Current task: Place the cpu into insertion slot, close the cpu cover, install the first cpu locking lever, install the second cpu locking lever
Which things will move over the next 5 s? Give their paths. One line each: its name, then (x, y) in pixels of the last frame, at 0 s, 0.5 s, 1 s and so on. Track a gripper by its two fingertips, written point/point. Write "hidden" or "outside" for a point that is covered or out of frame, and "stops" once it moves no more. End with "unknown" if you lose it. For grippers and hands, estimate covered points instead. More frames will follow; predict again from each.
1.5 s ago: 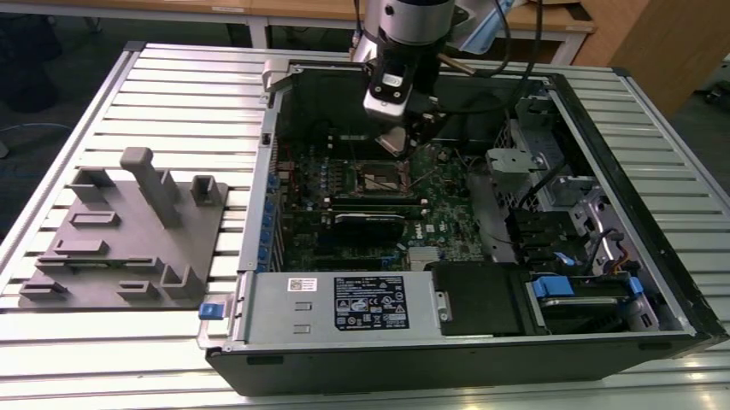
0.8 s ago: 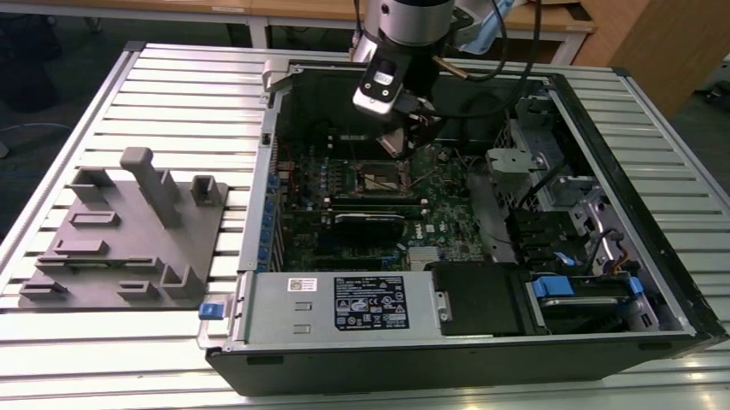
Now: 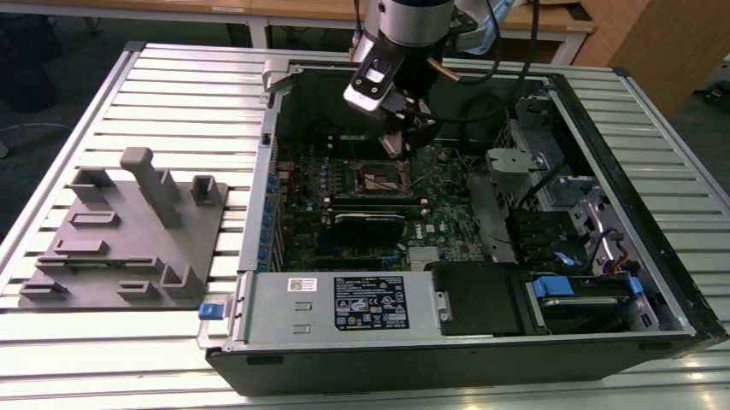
gripper: (406, 158)/(393, 137) (405, 159)/(394, 138) (404, 160)/(396, 139) (403, 162)/(398, 140) (403, 162)/(398, 140) (402, 163)/(398, 141) (399, 163)/(395, 140) (396, 166)/(392, 144) (395, 169)/(391, 147) stops

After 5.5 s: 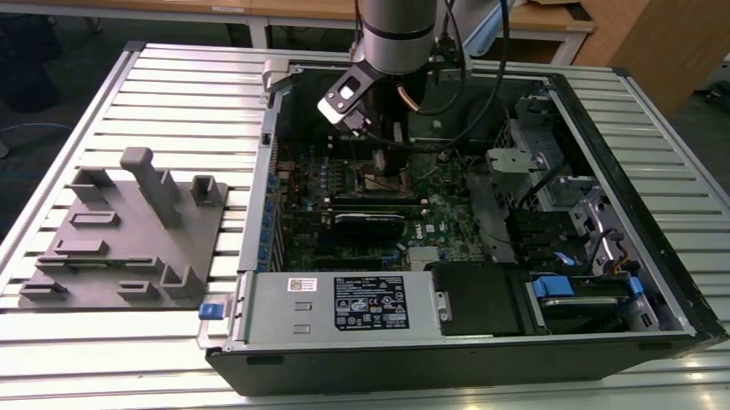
square CPU chip: (388, 159) (386, 162) (386, 164) (386, 165) (385, 166) (385, 168) (384, 169) (383, 171) stops
gripper: (390, 176)/(387, 154) (388, 177)/(385, 155) (387, 178)/(384, 157) (387, 180)/(384, 158) (386, 180)/(383, 158) (385, 182)/(382, 160) (384, 183)/(382, 161) (382, 184)/(380, 162) stops

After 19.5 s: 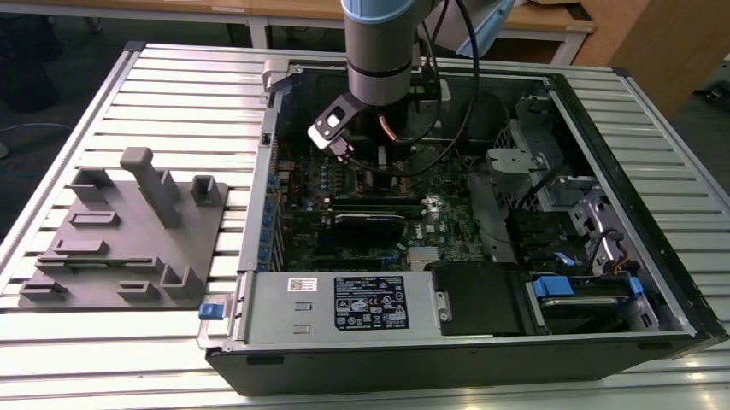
gripper: (380, 193)/(378, 171) (380, 193)/(378, 171) (380, 194)/(378, 170) (380, 193)/(378, 169) (380, 191)/(379, 166) (381, 188)/(379, 164) (381, 188)/(379, 164) (380, 186)/(379, 168) (380, 181)/(379, 173) stops

